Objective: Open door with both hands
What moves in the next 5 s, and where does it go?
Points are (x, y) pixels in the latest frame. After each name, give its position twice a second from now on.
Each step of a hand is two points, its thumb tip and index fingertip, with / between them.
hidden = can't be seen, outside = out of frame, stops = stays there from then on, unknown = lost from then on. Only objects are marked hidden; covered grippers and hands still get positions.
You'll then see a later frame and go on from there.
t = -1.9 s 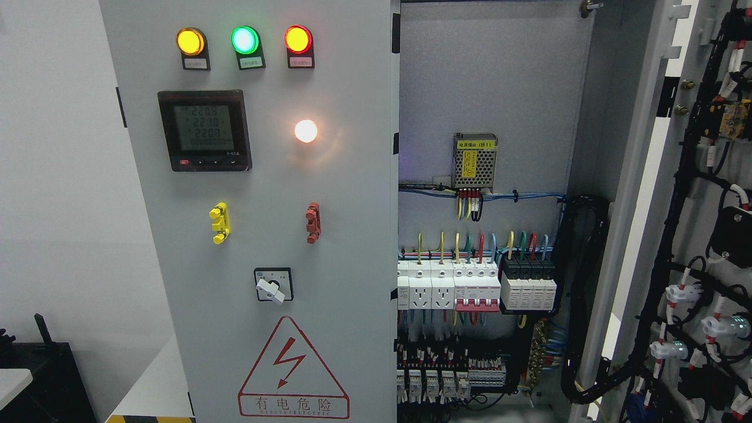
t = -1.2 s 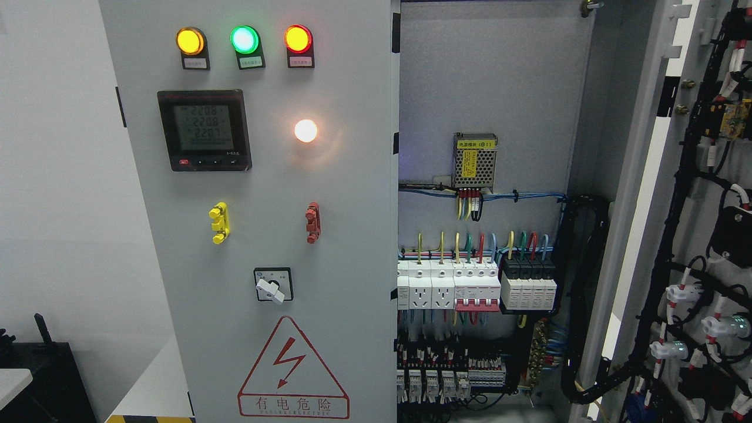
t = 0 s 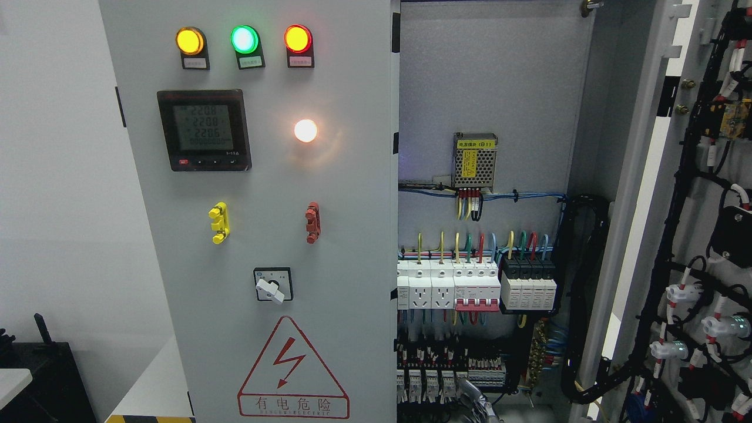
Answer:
right robot hand: (483, 401)/(459, 381) (475, 389)/(452, 370) (466, 373)/(447, 357) (459, 362)/(437, 346) (455, 356)/(432, 341) (452, 350)/(429, 334) (448, 344)/(424, 328) (445, 344)/(419, 327) (443, 342)/(416, 326) (442, 339)/(415, 322) (440, 335)/(413, 319)

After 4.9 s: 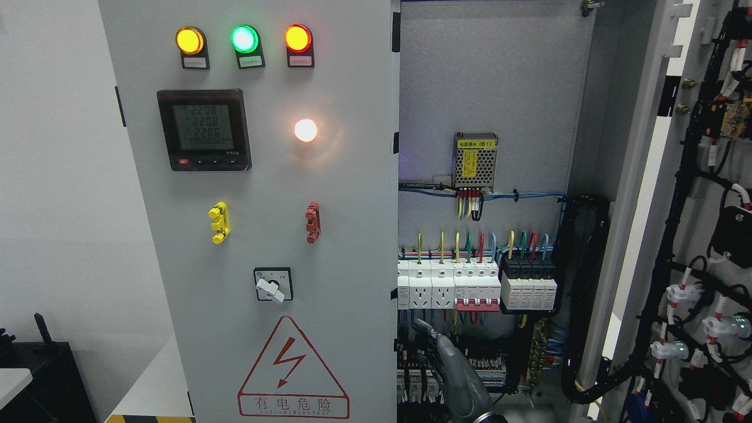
right robot hand: (441, 336)/(414, 320) (439, 333)/(411, 317) (438, 330)/(408, 315) (436, 328)/(404, 314) (434, 327)/(401, 314) (432, 327)/(398, 313) (431, 326)/(396, 313) (432, 325)/(395, 313) stops

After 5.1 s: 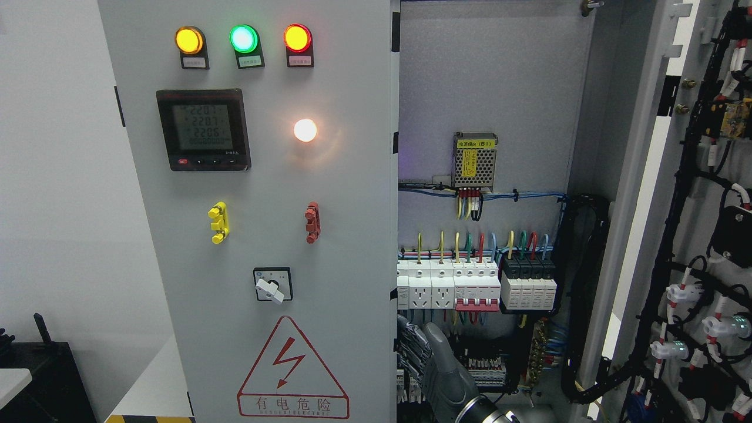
right robot hand: (430, 324)/(390, 316) (429, 324)/(389, 316) (430, 321)/(389, 314) (429, 323)/(389, 316) (431, 324)/(389, 317) (431, 325)/(389, 318) (428, 328)/(388, 323) (425, 329)/(387, 328) stops

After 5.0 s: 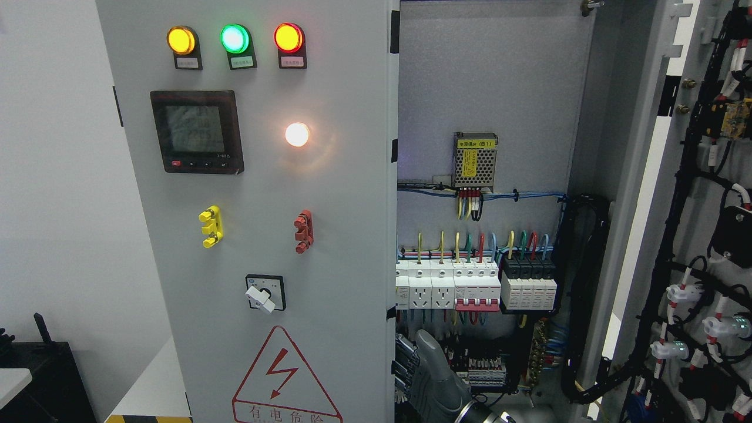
grey cabinet door with indicator lights and meter: (268, 208) (267, 208) (266, 208) (265, 209) (264, 209) (262, 210) (260, 210) (257, 210) stops
right robot hand: (421, 331)/(387, 333) (419, 331)/(385, 333) (415, 335)/(383, 337) (411, 341)/(379, 344) (408, 346)/(376, 351) (404, 354)/(372, 359) (398, 363)/(367, 370) (390, 371)/(360, 379) (384, 376)/(355, 385) stops

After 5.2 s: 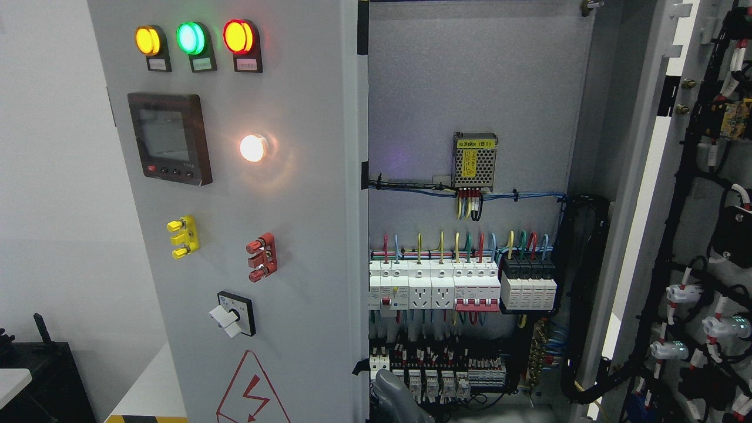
grey cabinet door with indicator lights and meter: (251, 210) (247, 211) (243, 211) (240, 211) (236, 211) (232, 211) (226, 211) (216, 211) (205, 211) (195, 211) (184, 211)
right robot hand: (381, 371)/(349, 382) (374, 378)/(343, 388) (365, 385)/(335, 396) (358, 385)/(328, 397) (352, 384)/(323, 397) (346, 384)/(316, 399) (340, 387)/(307, 404) (335, 397)/(297, 412) (328, 406)/(289, 418) (321, 415)/(280, 422) outside

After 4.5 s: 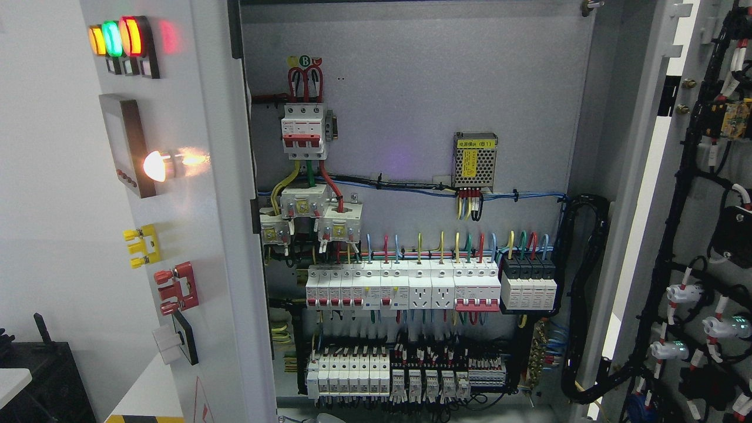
grey cabinet door with indicator lights and meter: (195, 211) (184, 211) (173, 211) (160, 211) (147, 211) (131, 211) (114, 211) (100, 211) (91, 212) (85, 214) (79, 216)

